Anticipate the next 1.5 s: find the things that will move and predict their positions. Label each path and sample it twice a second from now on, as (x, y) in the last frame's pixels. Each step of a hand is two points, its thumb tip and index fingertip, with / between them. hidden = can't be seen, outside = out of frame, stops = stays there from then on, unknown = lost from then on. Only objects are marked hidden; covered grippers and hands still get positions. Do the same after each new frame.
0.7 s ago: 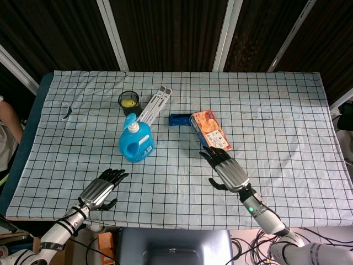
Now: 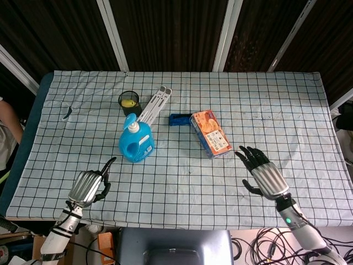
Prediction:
left robot hand: (109, 184)/(115, 158) (113, 184)/(119, 162) (115, 183)/(121, 161) (67, 205)/(72, 177)
right robot hand: (244, 181)/(236, 153) (276, 192)/(272, 162) (277, 192)/(273, 162) (293, 202)/(290, 171)

